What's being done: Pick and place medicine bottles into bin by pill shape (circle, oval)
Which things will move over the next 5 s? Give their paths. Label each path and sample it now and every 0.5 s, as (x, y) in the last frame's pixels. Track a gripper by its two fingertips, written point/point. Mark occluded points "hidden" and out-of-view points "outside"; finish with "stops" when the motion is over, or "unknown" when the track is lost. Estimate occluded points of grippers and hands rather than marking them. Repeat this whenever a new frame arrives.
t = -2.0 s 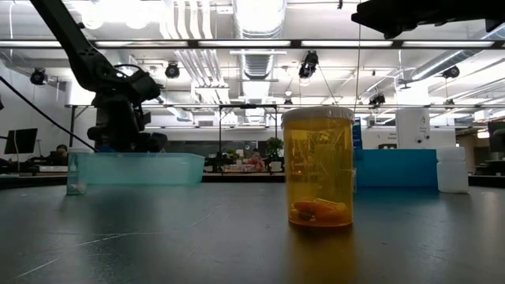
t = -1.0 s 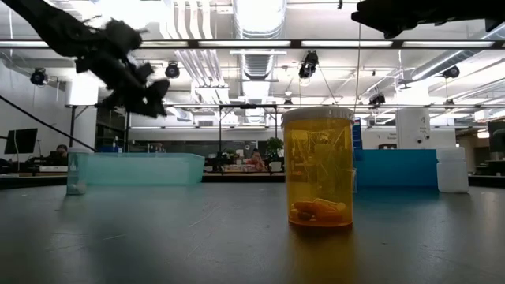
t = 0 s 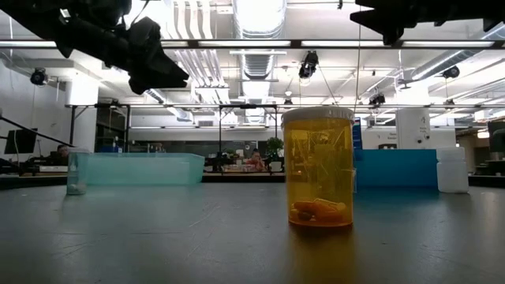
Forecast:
small teal pill bottle: (77, 171) (77, 171) (77, 171) (77, 171) (78, 171) (79, 171) (98, 155) (126, 129) (191, 76) (200, 70) (200, 71)
left gripper: (186, 86)/(189, 77) (163, 91)/(168, 83) (129, 96)/(135, 89) (69, 110)/(81, 105) (52, 137)/(72, 135) (62, 163)/(81, 159) (92, 150)/(103, 144) (128, 120)/(133, 112) (190, 71)/(194, 66) (200, 65)/(204, 58) (199, 67)/(203, 59)
right gripper: (350, 16)/(355, 2) (343, 18)/(348, 4) (338, 19)/(342, 6) (339, 19)/(343, 7) (339, 19)/(343, 7) (339, 19)/(343, 7) (337, 19)/(341, 7) (332, 20)/(336, 8) (285, 39)/(286, 27) (224, 62)/(227, 49) (212, 67)/(216, 64)

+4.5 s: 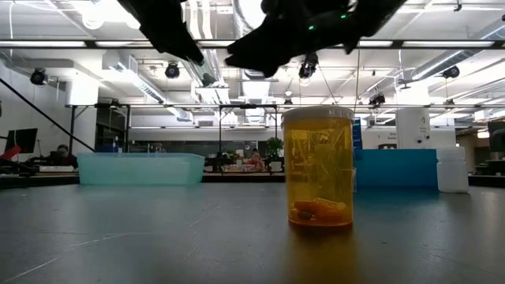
small teal pill bottle: (200, 70) (200, 71) (200, 71) (200, 72) (211, 87) (226, 108) hidden (365, 137) hidden hidden hidden
left gripper: (200, 65)/(204, 58) (199, 67)/(203, 59) (199, 68)/(203, 60) (199, 65)/(201, 63) (200, 58)/(200, 62) (198, 55)/(200, 52) (195, 57)/(198, 53) (193, 59)/(196, 56) (192, 61)/(195, 57) stops
right gripper: (224, 62)/(227, 49) (212, 67)/(216, 64) (200, 72)/(206, 80) (198, 74)/(203, 83) (209, 89)/(214, 98) (259, 118)/(264, 124) (333, 134)/(339, 135) (368, 147)/(373, 145) (377, 163)/(384, 161) (365, 144)/(373, 145) (352, 124)/(361, 129)

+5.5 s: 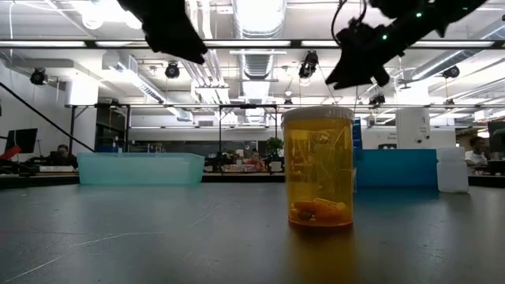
left gripper: (202, 64)/(208, 52) (207, 79)/(214, 68) (184, 59)/(189, 55) outside outside outside outside outside outside outside outside
right gripper: (325, 80)/(334, 88) (327, 67)/(335, 73) (324, 63)/(330, 67) (324, 62)/(329, 67) (323, 61)/(329, 66) (323, 60)/(328, 65) (323, 60)/(328, 65) (323, 60)/(328, 65) (323, 60)/(328, 66) (313, 62)/(317, 68) (288, 64)/(290, 73)

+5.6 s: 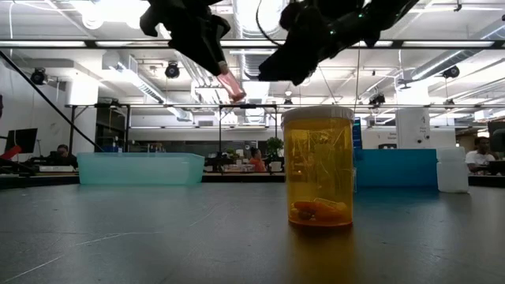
small pink pill bottle: (230, 83) (233, 81) (236, 80) (238, 80) (245, 92) hidden hidden hidden hidden hidden hidden
left gripper: (217, 77)/(228, 68) (221, 75)/(231, 66) (224, 74)/(235, 65) (225, 74)/(238, 65) (211, 62)/(225, 54) (198, 61)/(211, 56) (190, 68)/(201, 62) (181, 75)/(191, 67) (181, 75)/(190, 68) (182, 77)/(190, 70) (187, 80)/(194, 75)
right gripper: (258, 67)/(258, 78) (237, 77)/(243, 93) (234, 81)/(233, 92) (234, 84)/(233, 92) (241, 94)/(242, 106) (324, 130)/(331, 133) (348, 149)/(357, 149) (373, 169)/(382, 166) (367, 158)/(380, 156) (358, 135)/(372, 135) (347, 104)/(354, 108)

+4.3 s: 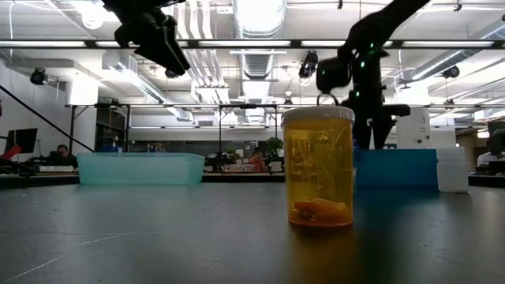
left gripper: (181, 75)/(189, 68) (184, 79)/(192, 73) (192, 79)/(198, 75) (199, 72)/(204, 68) (203, 68)/(208, 64) (206, 65)/(210, 61) (210, 62)/(212, 56) (217, 59)/(216, 49) (223, 55)/(220, 43) (239, 63)/(235, 54) (255, 71)/(249, 66)
right gripper: (363, 151)/(379, 150) (351, 114)/(361, 116) (343, 96)/(347, 104) (340, 113)/(347, 125) (336, 137)/(345, 149) (331, 165)/(340, 173) (315, 168)/(323, 175) (281, 136)/(288, 143) (248, 103)/(252, 110) stops

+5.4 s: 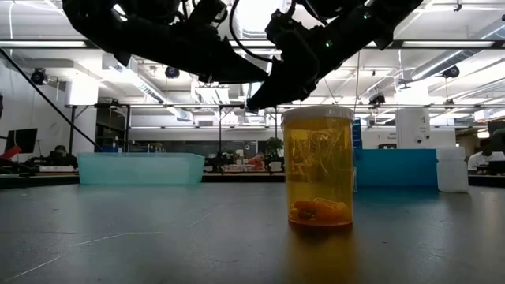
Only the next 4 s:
small clear pill bottle: (256, 92) (254, 90) (232, 94) (198, 117) (185, 139) hidden hidden hidden hidden
left gripper: (268, 77)/(260, 76) (266, 79)/(260, 78) (243, 90)/(243, 85) (206, 115)/(209, 108) (190, 139)/(196, 133) (186, 151)/(195, 146) (183, 156)/(196, 152) (178, 159)/(196, 155) (178, 134)/(193, 133)
right gripper: (246, 102)/(251, 110) (245, 101)/(250, 108) (261, 86)/(270, 94) (270, 85)/(275, 91) (274, 90)/(277, 93) (276, 93)/(279, 95) stops

